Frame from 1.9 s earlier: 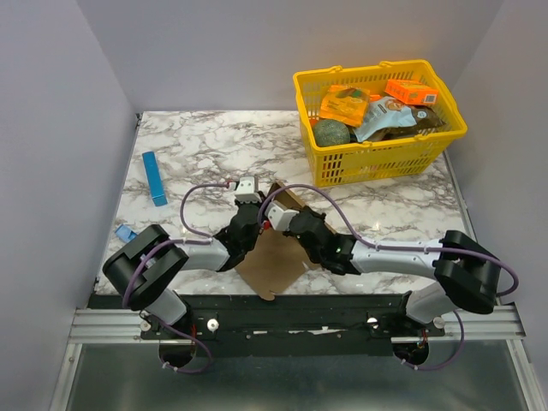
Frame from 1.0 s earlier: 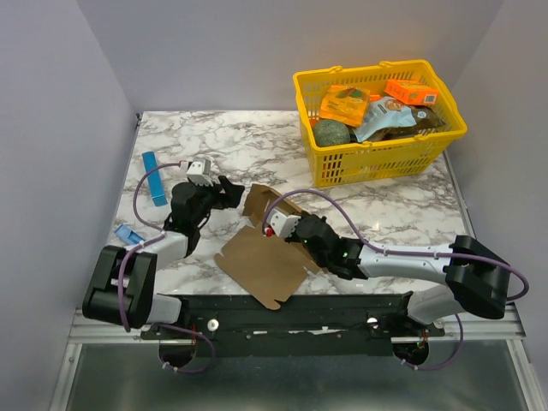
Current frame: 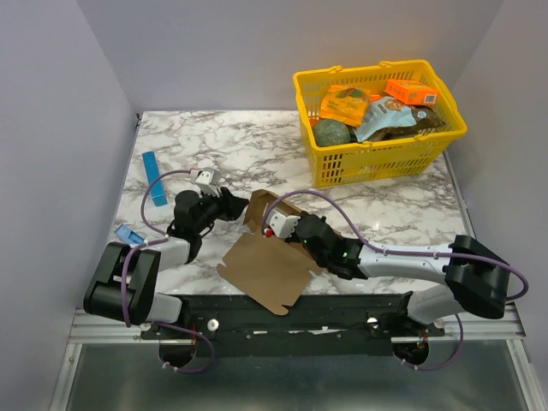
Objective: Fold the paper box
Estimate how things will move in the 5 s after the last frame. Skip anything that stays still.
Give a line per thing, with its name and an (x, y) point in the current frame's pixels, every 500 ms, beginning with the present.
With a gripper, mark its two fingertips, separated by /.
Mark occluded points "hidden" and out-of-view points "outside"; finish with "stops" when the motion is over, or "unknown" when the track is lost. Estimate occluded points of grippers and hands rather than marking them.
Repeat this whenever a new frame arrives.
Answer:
robot's left gripper: (240, 197)/(249, 199) (251, 202)/(256, 204) (261, 207)/(264, 209) (262, 207)/(264, 209) (257, 203)/(264, 206) (227, 182)/(246, 187) (236, 189)/(251, 191) (241, 210)/(256, 212) (248, 210)/(260, 213) (252, 205)/(263, 208) (256, 203)/(267, 207)

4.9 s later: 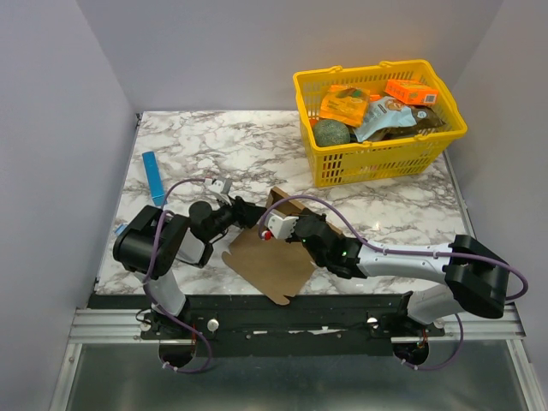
robot's left gripper: (256, 203)/(266, 207) (259, 201)/(269, 206) (258, 201)/(266, 204) (257, 201)/(266, 205) (258, 201)/(268, 205) (263, 199)/(273, 204) (265, 199)/(276, 205) (269, 195)/(281, 203) (275, 195)/(283, 202) (280, 195)/(284, 199) (281, 195)/(284, 197)

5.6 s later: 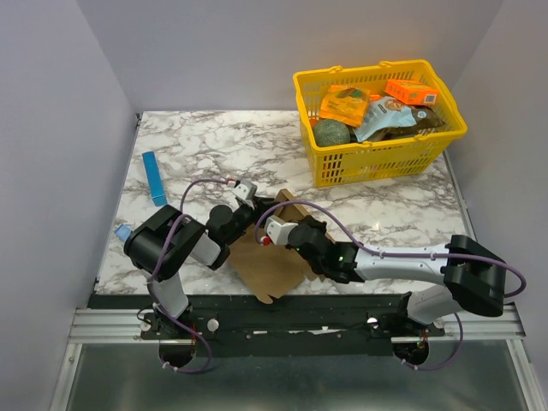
brown cardboard box: (281, 246) (282, 264) (286, 267) (288, 268) (289, 267) (285, 261) (289, 243) (289, 243) (283, 243) (279, 242) (288, 231)
robot's left gripper: (276, 199)/(279, 201) (273, 214)/(273, 214) (267, 194)/(283, 204) (273, 200)/(289, 210) (280, 215)/(280, 215) (261, 210)/(261, 210) (257, 197)/(257, 197) (257, 197)/(257, 197) (256, 198)/(256, 198) (235, 185)/(258, 193) (243, 212)/(260, 215)
robot's right gripper: (305, 217)/(306, 216) (300, 223)/(301, 221) (298, 221)/(311, 208) (311, 213)/(332, 204) (310, 219)/(330, 214) (301, 205)/(322, 204) (300, 191)/(320, 176) (303, 199)/(317, 182) (303, 197)/(304, 195) (307, 202)/(307, 202) (314, 191)/(314, 191)

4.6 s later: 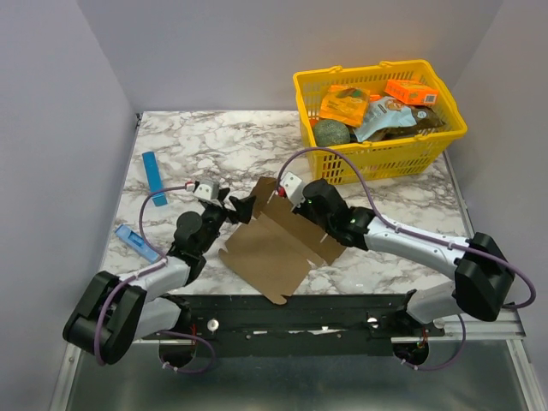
brown cardboard box: (280, 241) (290, 229) (287, 237) (300, 231) (307, 228) (307, 233) (312, 226) (286, 244) (285, 243) (290, 238) (286, 231)
robot's left gripper: (231, 187)/(254, 194) (249, 221)/(263, 224) (268, 239)/(271, 239) (269, 240)/(274, 240) (256, 227)/(267, 229) (251, 231)/(264, 233) (246, 205)/(265, 207) (229, 192)/(250, 194) (231, 196)/(252, 196) (237, 188)/(257, 188) (240, 180)/(260, 180)
robot's right gripper: (310, 199)/(310, 199) (312, 191)/(312, 191) (299, 204)/(299, 204) (286, 220)/(286, 220) (299, 227)/(299, 227) (307, 213)/(307, 213) (317, 201)/(317, 201) (302, 211)/(302, 211) (313, 208)/(313, 208) (320, 200)/(320, 200) (313, 194)/(313, 194)

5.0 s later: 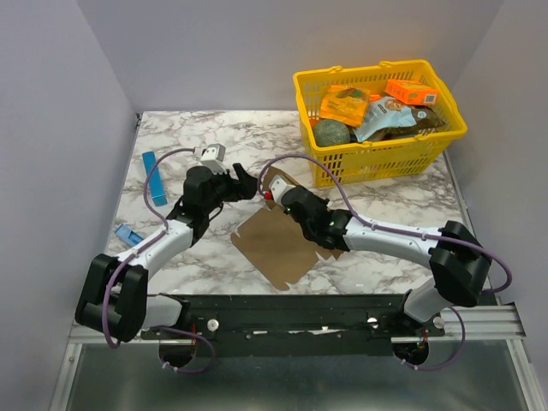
robot's left gripper: (240, 180)/(260, 180) (248, 157)/(264, 153) (260, 162)/(275, 159) (268, 167)/(280, 165) (281, 182)/(289, 181) (277, 188)/(287, 189) (242, 182)/(258, 185) (225, 182)/(243, 182) (234, 190)/(250, 191) (247, 199)/(261, 203) (259, 211)/(271, 217)

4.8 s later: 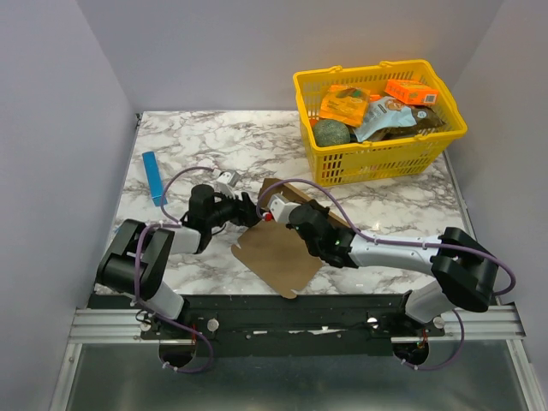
robot's left gripper: (255, 206)/(267, 211) (245, 200)/(261, 206) (234, 179)/(251, 183) (246, 183)/(262, 186) (252, 198)/(268, 204) (256, 196)/(269, 203) (261, 195)/(271, 201) (264, 193)/(274, 199) (266, 191)/(277, 199) (268, 188)/(280, 198) (270, 186)/(282, 196)

